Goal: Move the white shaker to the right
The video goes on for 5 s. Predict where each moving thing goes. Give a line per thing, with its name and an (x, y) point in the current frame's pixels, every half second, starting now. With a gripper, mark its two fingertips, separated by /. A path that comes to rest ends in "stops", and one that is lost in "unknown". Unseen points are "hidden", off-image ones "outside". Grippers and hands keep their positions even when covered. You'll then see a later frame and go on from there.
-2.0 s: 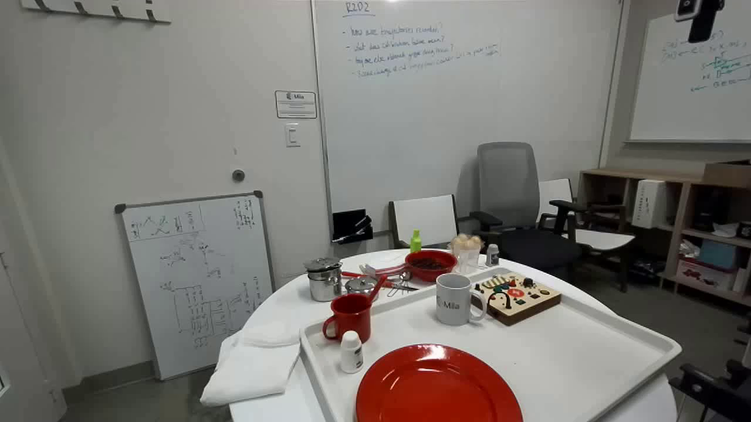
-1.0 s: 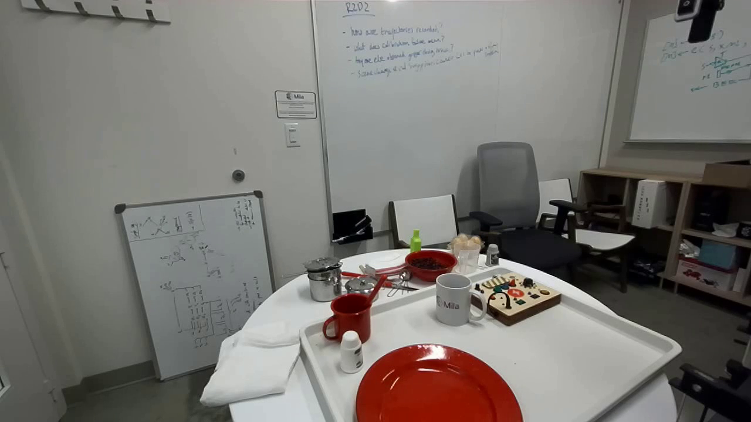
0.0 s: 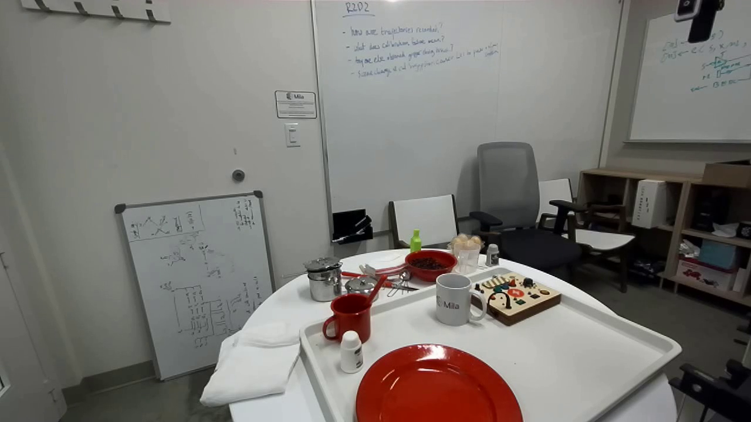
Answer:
gripper: (698, 41)/(686, 21) (690, 41)/(680, 22) (622, 52)/(610, 42) (542, 115)/(528, 121) (538, 124)/(525, 132) (502, 154)/(492, 164) (434, 192)/(426, 207) (410, 221)/(406, 232) (407, 222)/(403, 231) (378, 260)/(371, 275) (367, 284)/(360, 301)

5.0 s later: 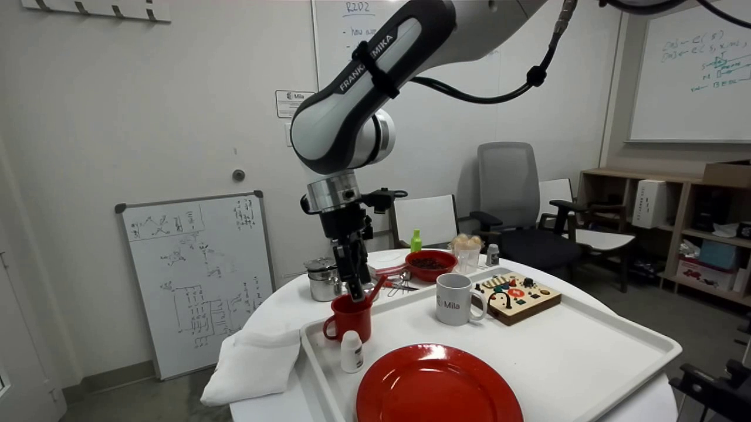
white shaker: (351, 352) (351, 352) (351, 352) (351, 352) (351, 352) (351, 352) (351, 352) (350, 352) (354, 346) (369, 323) (384, 300)
gripper: (367, 284)/(360, 301) (358, 296)/(349, 315) (340, 326)/(323, 351) (344, 313)/(325, 337) (354, 321)/(336, 346) (363, 327)/(344, 353) (364, 326)/(346, 351) (360, 331)/(347, 348) (356, 335)/(349, 344) (343, 322)/(337, 330) (365, 284)/(359, 292)

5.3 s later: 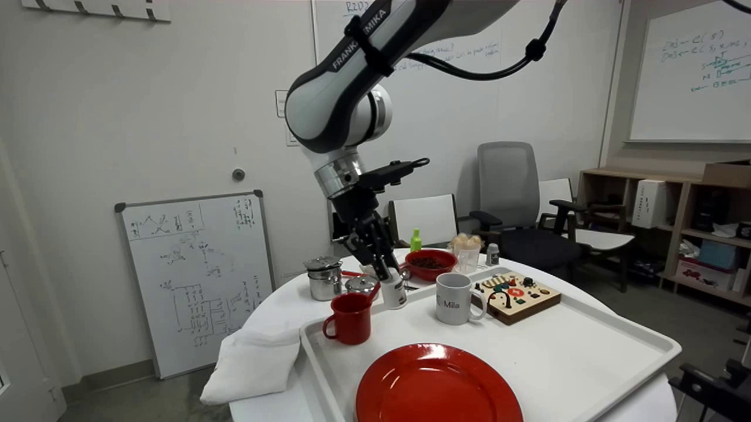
white shaker: (392, 288) (403, 291) (415, 293) (411, 295) (407, 297) (410, 301) (414, 308) (415, 313) stops
gripper: (396, 274)/(389, 282) (428, 275)/(419, 282) (423, 278)/(413, 286) (413, 291)/(400, 296) (413, 291)/(399, 294) (416, 298)/(403, 299) (421, 307)/(407, 308) (425, 308)/(407, 308) (437, 311)/(400, 311) (442, 302)/(404, 299) (451, 273)/(413, 269)

